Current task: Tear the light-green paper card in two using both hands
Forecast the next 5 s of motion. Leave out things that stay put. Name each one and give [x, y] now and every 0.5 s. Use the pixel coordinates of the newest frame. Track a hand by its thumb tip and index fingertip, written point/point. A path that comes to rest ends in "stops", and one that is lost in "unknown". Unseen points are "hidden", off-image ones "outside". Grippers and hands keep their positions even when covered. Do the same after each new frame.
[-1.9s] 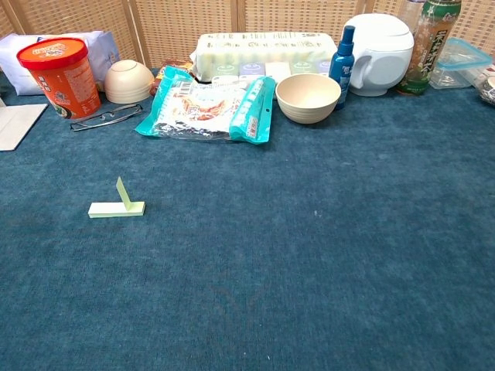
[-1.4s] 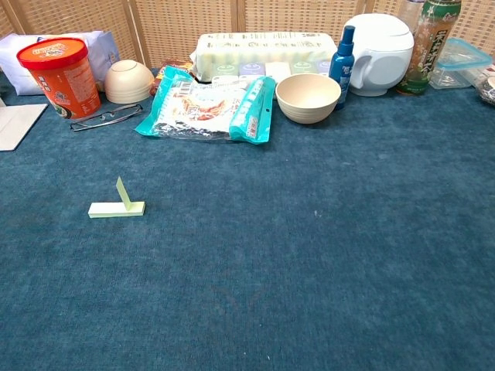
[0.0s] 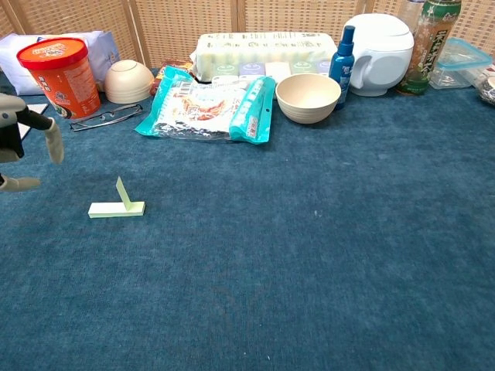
light-green sticky note pad: [117, 209] [117, 209] [117, 209] [116, 210] [113, 208] [104, 182] [94, 135] [101, 111] [124, 106] [150, 109] [173, 117]
light-green paper strip: [127, 199] [127, 199] [127, 199] [125, 200] [122, 198] [114, 174] [103, 126] [110, 100] [133, 97] [160, 101] [185, 111]
left robot hand: [39, 182]/[58, 161] [72, 202]/[88, 183] [94, 211]/[108, 194] [101, 217]/[112, 200] [100, 216]/[109, 200] [91, 189]/[100, 174] [81, 142]/[91, 126] [87, 116]/[99, 99] [109, 111]/[124, 94] [134, 112]/[150, 96] [155, 119]/[172, 105]
right robot hand: outside outside outside outside outside outside outside [460, 134]/[457, 69] [417, 131]/[392, 77] [372, 126]/[346, 92] [323, 120]/[303, 97]

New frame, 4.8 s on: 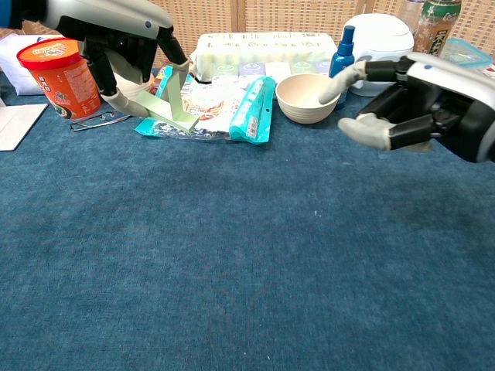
light-green sticky note pad: [166, 111] [184, 126] [200, 129] [206, 130] [206, 136] [208, 132] [205, 130] [205, 134] [206, 135] [206, 136] [199, 134]
light-green paper strip: [177, 105] [196, 120] [213, 124] [221, 128] [220, 132] [223, 128] [220, 128] [220, 131] [222, 132] [224, 130] [221, 126]
left robot hand: [148, 114]/[165, 99] [166, 128]/[184, 114] [181, 131]/[199, 116] [187, 132]/[206, 118] [187, 136]/[206, 123] [190, 133]/[208, 119] [186, 130]/[205, 116] [186, 135]/[204, 121] [187, 136]/[205, 122] [186, 138]/[205, 124] [182, 140]/[201, 124]
right robot hand: [340, 124]/[321, 101] [299, 115]/[277, 90] [260, 127]/[236, 97] [244, 135]/[221, 106] [240, 129]/[216, 102] [230, 134]/[211, 112] [225, 135]/[209, 117] [224, 131]/[210, 119] [220, 128]/[215, 122] [219, 124]/[217, 119] [220, 122]/[219, 117]

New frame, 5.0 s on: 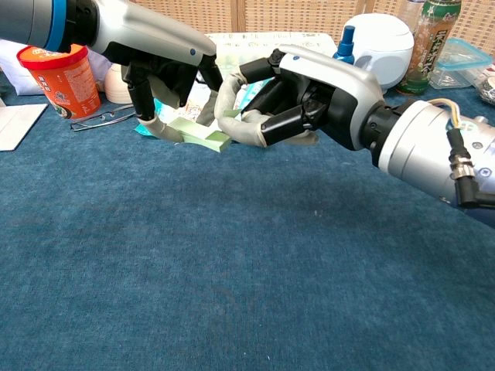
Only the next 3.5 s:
light-green sticky note pad: [199, 134] [183, 142] [144, 134] [108, 130] [96, 130] [96, 132] [167, 144] [168, 146]
light-green paper strip: [221, 126] [220, 127] [258, 138] [323, 158] [325, 199] stops
left robot hand: [182, 140]/[201, 124] [169, 151]/[189, 131] [143, 148]/[125, 129] [109, 145]/[90, 127] [97, 144]/[77, 125] [73, 151]/[68, 118] [51, 151]/[104, 90] outside
right robot hand: [220, 122]/[219, 117] [224, 127]/[224, 121] [254, 126]/[253, 120] [324, 142]/[316, 126] [351, 148]/[327, 93] [365, 134]/[342, 76] [380, 128]/[357, 68] [403, 126]/[380, 63]

